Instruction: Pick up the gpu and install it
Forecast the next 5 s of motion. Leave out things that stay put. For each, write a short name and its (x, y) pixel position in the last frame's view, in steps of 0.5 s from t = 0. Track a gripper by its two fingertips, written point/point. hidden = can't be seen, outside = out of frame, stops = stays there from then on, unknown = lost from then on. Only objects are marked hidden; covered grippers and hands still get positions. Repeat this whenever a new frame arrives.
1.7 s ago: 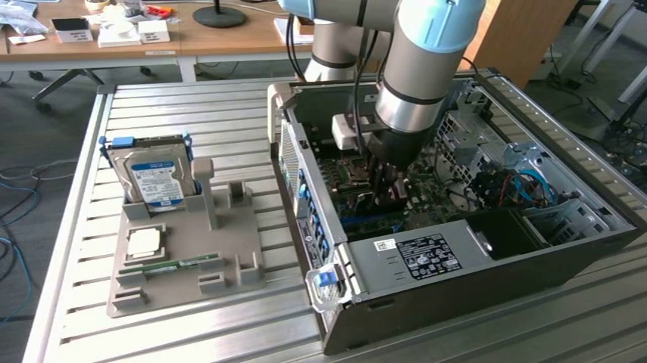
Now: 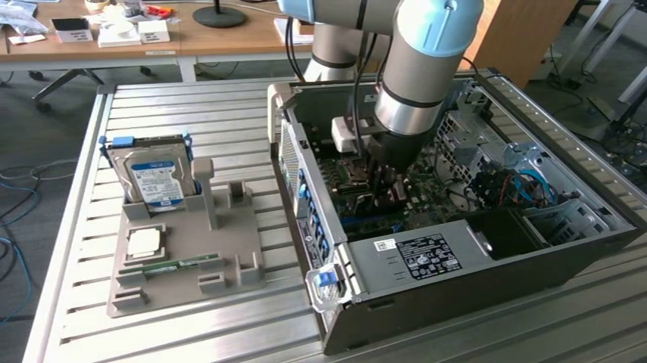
gripper: (373, 196)/(376, 204) (373, 197)/(376, 205) (372, 197)/(375, 206) (372, 198)/(375, 206) (372, 198)/(375, 206) (372, 197)/(375, 206) (371, 193)/(377, 210) (370, 191)/(378, 211) (372, 186)/(380, 207) (374, 179)/(382, 200) (376, 170)/(385, 191)

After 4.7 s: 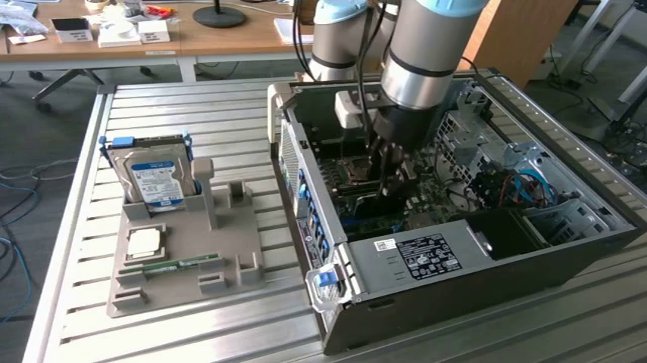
gripper: (375, 175)/(383, 196) (377, 166)/(386, 187) (380, 158)/(389, 180) (381, 155)/(390, 177) (381, 155)/(390, 177) (381, 155)/(390, 177) (381, 156)/(390, 176) (383, 162)/(387, 171) stops

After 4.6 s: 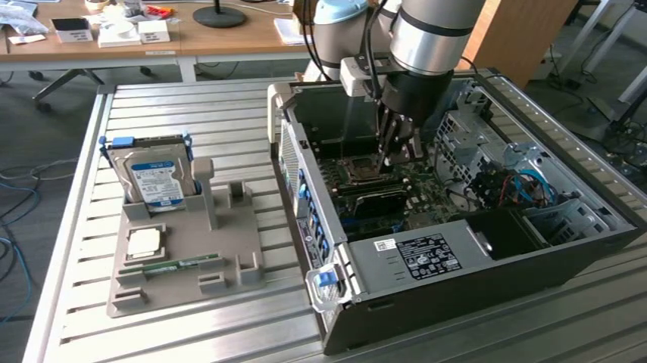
gripper: (385, 166)/(385, 167) (385, 167)/(385, 168) (384, 170)/(384, 170) (383, 173)/(383, 173) (382, 176)/(382, 176) (382, 177)/(382, 177) (381, 177)/(382, 178) (381, 178)/(381, 178) stops

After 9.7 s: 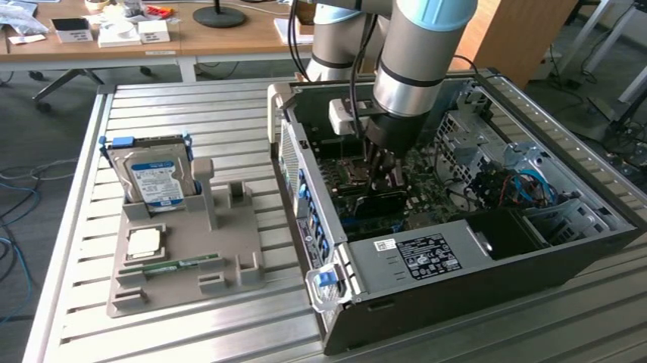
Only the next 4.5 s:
gripper: (373, 188)/(373, 189) (372, 189)/(372, 189) (372, 189)/(372, 189) (372, 189)/(372, 189) (372, 189)/(372, 189) (373, 184)/(373, 185) (375, 178)/(375, 179) (377, 173)/(377, 173) (378, 168)/(378, 168) (379, 167)/(379, 167)

